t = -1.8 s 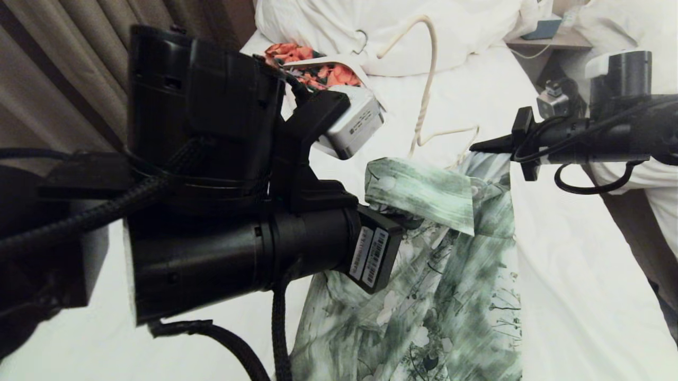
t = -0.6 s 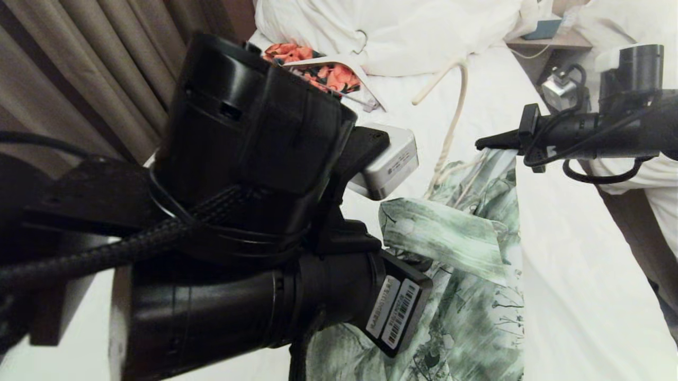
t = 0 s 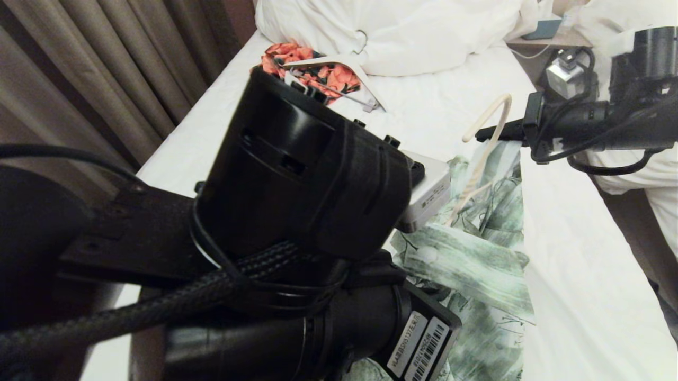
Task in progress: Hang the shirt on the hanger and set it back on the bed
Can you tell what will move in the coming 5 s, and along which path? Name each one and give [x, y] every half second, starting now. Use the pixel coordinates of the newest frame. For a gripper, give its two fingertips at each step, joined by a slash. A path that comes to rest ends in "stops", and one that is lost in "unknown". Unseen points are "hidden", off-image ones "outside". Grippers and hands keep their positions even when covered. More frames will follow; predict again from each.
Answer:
green floral shirt: [440, 296] [436, 284] [443, 265] [447, 253] [447, 242] [424, 234] [422, 217] stops
cream thin hanger: [443, 233] [433, 220] [436, 201] [438, 174] [439, 146] [435, 115] [443, 87] [439, 71] [442, 70] [444, 70] [448, 75]
robot's left gripper: [424, 289]/[429, 293] [413, 263]/[418, 266] [429, 241]/[435, 243] [440, 194]/[446, 195] [434, 170]/[439, 170] [441, 133]/[446, 133] [447, 108]/[452, 107] [451, 90]/[457, 88] [454, 87]/[461, 85] [456, 91]/[462, 89] [458, 93]/[464, 91]
robot's right gripper: [472, 131]/[473, 132] [477, 120]/[477, 121] [468, 112]/[468, 114] [477, 117]/[477, 119] [488, 122]/[488, 124] [488, 95]/[492, 136] outside/[532, 93] outside outside outside outside

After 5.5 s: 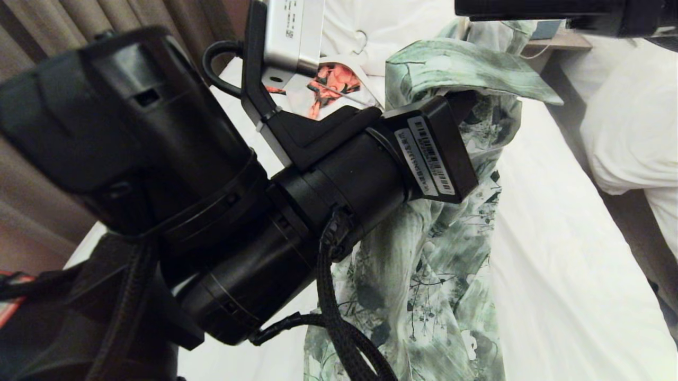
green floral shirt: [422, 215] [422, 217] [418, 217] [415, 216] [416, 216] [420, 214] [421, 213] [420, 223] [421, 241] [423, 255] [429, 254]
cream thin hanger: [452, 80] [454, 83] [452, 81] [453, 79] [457, 80] [463, 75] [468, 71] [469, 84] [472, 108] [477, 123] [489, 111]
robot's left gripper: [463, 101]/[470, 99] [464, 100]/[470, 99] [461, 99]/[467, 98] [459, 99]/[466, 98] [444, 106]/[474, 100] [411, 97]/[502, 77] [380, 80]/[484, 44] [403, 102]/[522, 79] [423, 139]/[541, 136] [407, 160]/[504, 168] [362, 127]/[448, 134]
robot's right gripper: outside/[465, 1] outside outside outside outside outside outside outside [443, 38]/[446, 39] [457, 55]/[460, 55] [467, 41]/[470, 42]

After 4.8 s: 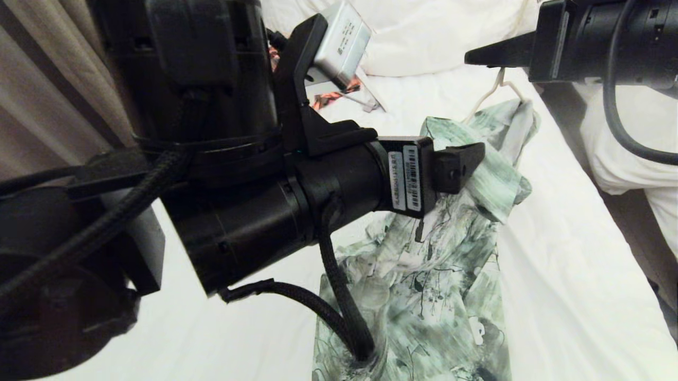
green floral shirt: [426, 256] [434, 251] [436, 241] [441, 238] [446, 234] [454, 228] [473, 202] [477, 178] [479, 178] [482, 178] [484, 168]
cream thin hanger: [483, 119] [496, 101] [501, 87] [508, 86] [514, 85] [523, 81] [540, 58] [546, 47] [549, 51] [552, 54] [559, 47]
robot's left gripper: [387, 145]/[478, 153] [334, 99]/[422, 95] [301, 70]/[382, 53] [315, 48]/[324, 46] [302, 50]/[303, 50] [299, 72]/[301, 72] [300, 99]/[301, 99] [293, 106]/[294, 106] [286, 126]/[287, 127] [285, 125]/[287, 125] [295, 131]/[296, 131]
robot's right gripper: [462, 49]/[465, 50] [475, 30]/[479, 30] [483, 14]/[487, 15] [492, 18]/[495, 19] [502, 15]/[506, 15] [514, 7]/[517, 8] outside outside outside outside outside

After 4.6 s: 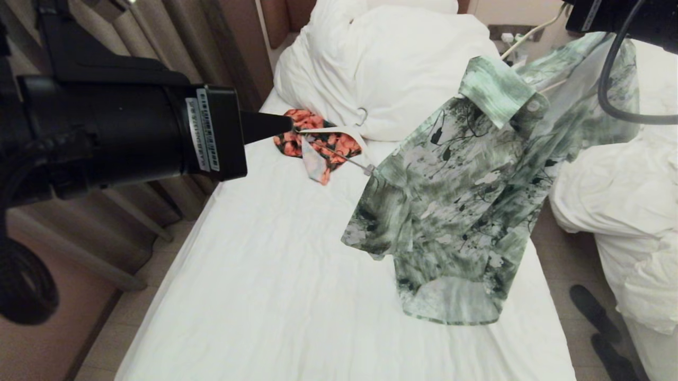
green floral shirt: [482, 178] [485, 165] [491, 158] [491, 157] [489, 157] [483, 159] [480, 157] [477, 157] [478, 157] [487, 157] [494, 157]
cream thin hanger: [553, 55] [561, 45] [563, 39] [563, 38] [563, 38] [555, 41] [553, 41] [553, 39] [559, 43] [567, 45] [570, 45]
robot's left gripper: [285, 125]/[286, 125] [308, 142]/[309, 142] [391, 153]/[398, 155] [354, 156]/[388, 172] [356, 158]/[399, 179] [360, 160]/[407, 183] [371, 169]/[390, 178] [358, 171]/[359, 171] [347, 161]/[348, 161] [341, 156]/[346, 158] [314, 141]/[344, 152]

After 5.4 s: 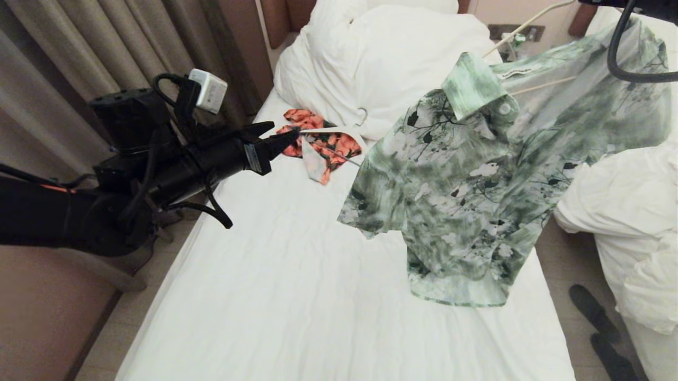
green floral shirt: [494, 159] [490, 151] [487, 143] [485, 130] [485, 106] [485, 106] [485, 108] [483, 114] [471, 132] [455, 152] [442, 165]
cream thin hanger: [569, 45] [565, 34] [560, 23] [553, 12] [540, 0] [535, 0] [534, 0] [532, 5] [511, 28] [482, 55] [454, 73]
robot's left gripper: [273, 126]/[297, 135] [254, 125]/[254, 125] [253, 123]/[254, 123] [253, 122]/[254, 122] [253, 122]/[254, 122] [254, 120]/[255, 121] [253, 116]/[254, 116] [269, 102]/[270, 102] [351, 113]/[352, 113] [393, 147]/[394, 147] [377, 142]/[415, 144]
robot's right gripper: outside outside outside outside outside outside outside outside outside outside [430, 15]/[434, 15]

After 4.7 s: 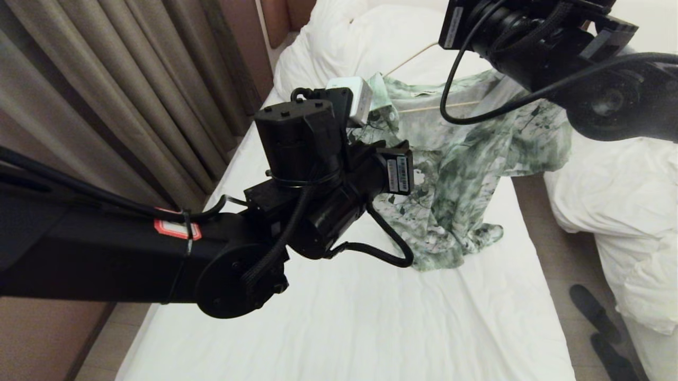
green floral shirt: [447, 161] [437, 169] [431, 171] [429, 171] [429, 167] [429, 158] [429, 174] [434, 191] [430, 202] [425, 215] [423, 228]
cream thin hanger: [466, 68] [444, 78] [436, 83] [435, 86] [448, 84] [473, 86] [459, 98] [444, 111] [431, 116] [429, 142] [435, 185]
robot's left gripper: [386, 144]/[405, 146] [371, 142]/[419, 145] [353, 137]/[408, 140] [347, 132]/[387, 133] [345, 122]/[347, 122] [298, 105]/[300, 105] [319, 137]/[321, 137] [343, 167]/[358, 171] [299, 145]/[333, 153] [247, 121]/[293, 131] [237, 110]/[288, 120]
robot's right gripper: [445, 0]/[449, 1] [421, 12]/[425, 13] [416, 11]/[420, 11] [412, 18]/[416, 18] [433, 12]/[437, 12] [476, 21]/[480, 21] [456, 45]/[460, 46] [434, 63]/[437, 63] [427, 65]/[430, 66] [415, 90]/[417, 91] [417, 151]/[420, 152]

